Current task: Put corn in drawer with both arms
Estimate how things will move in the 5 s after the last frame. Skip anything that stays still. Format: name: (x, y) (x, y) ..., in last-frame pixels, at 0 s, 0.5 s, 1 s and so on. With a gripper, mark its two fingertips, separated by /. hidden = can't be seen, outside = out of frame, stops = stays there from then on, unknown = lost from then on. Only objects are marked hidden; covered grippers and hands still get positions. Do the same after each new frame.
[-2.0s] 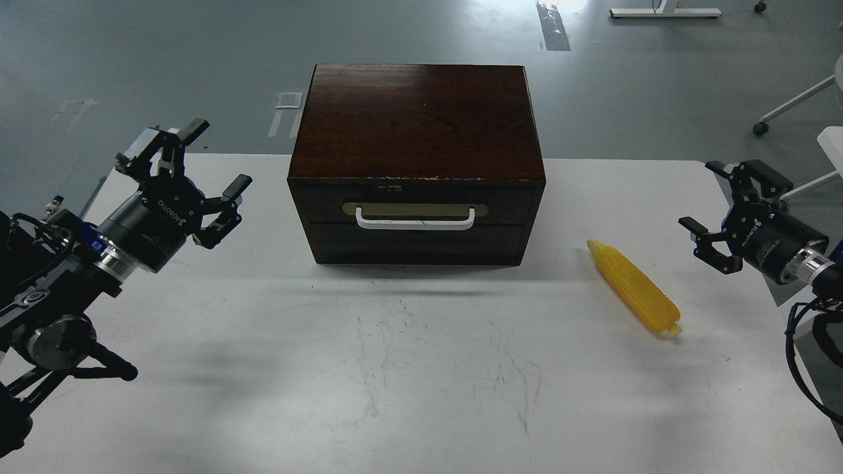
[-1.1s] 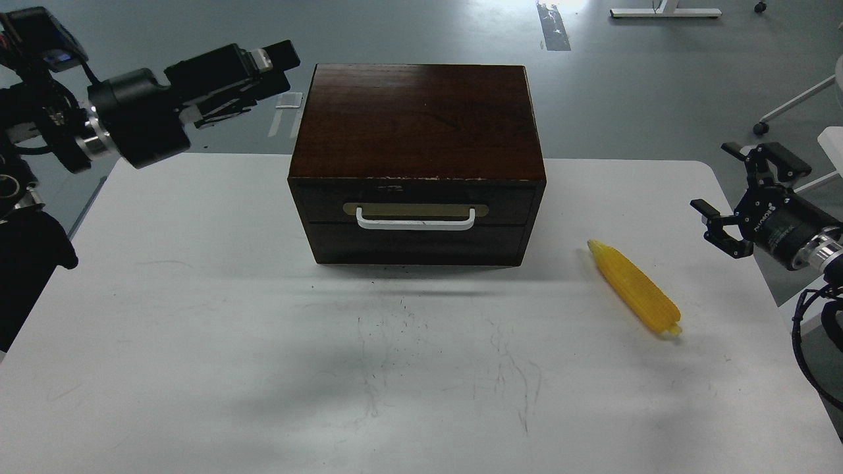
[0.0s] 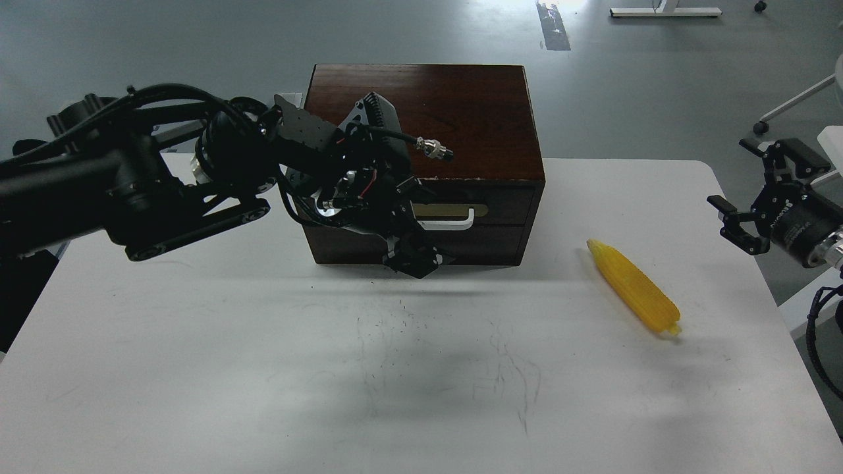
dark wooden drawer with white handle: (416, 207) (416, 207) (416, 207) (417, 209) (419, 226) (423, 240) (423, 242) (421, 240) stops
robot's left gripper: (449, 261)/(433, 206) (429, 268)/(413, 215) (421, 268)/(404, 217) (424, 283)/(408, 232) (425, 330)/(416, 273) (425, 355)/(420, 294) (417, 358)/(414, 296) (419, 342)/(418, 279) (418, 340)/(420, 276) (476, 323)/(475, 248) (394, 136)/(373, 144)

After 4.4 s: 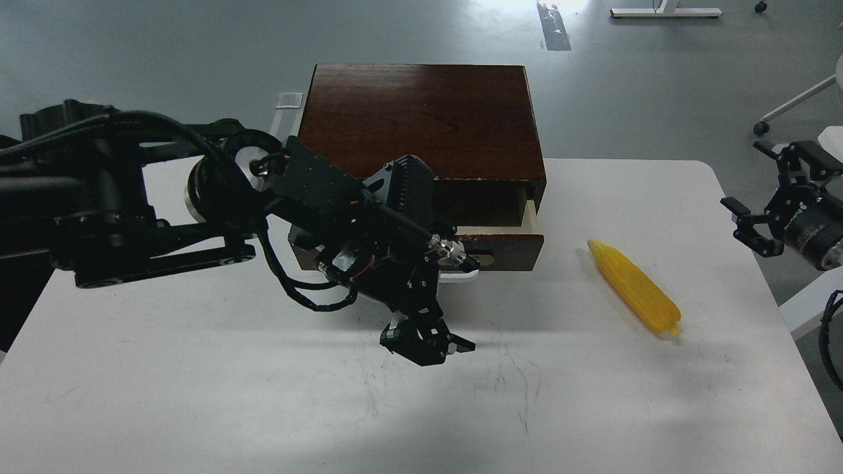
yellow corn cob: (635, 287) (635, 287) (635, 287) (635, 287) (635, 287) (635, 287) (626, 168) (529, 121) (443, 161) (408, 197) (416, 217)
robot's left gripper: (468, 333)/(470, 260) (421, 162)/(396, 154) (195, 50)/(227, 111) (183, 88)/(226, 144) (190, 88)/(233, 144) (191, 89)/(234, 144) (186, 83)/(230, 139) (182, 77)/(227, 134) (177, 75)/(223, 132) stops
robot's right gripper: (761, 145)/(728, 197) (761, 144)/(727, 196) (749, 141)/(722, 194) (680, 197)/(706, 225) (640, 268)/(678, 267) (636, 293)/(640, 292) (639, 234)/(639, 234) (547, 111)/(547, 111) (445, 187)/(445, 187) (429, 212)/(434, 189) (430, 225)/(439, 181)

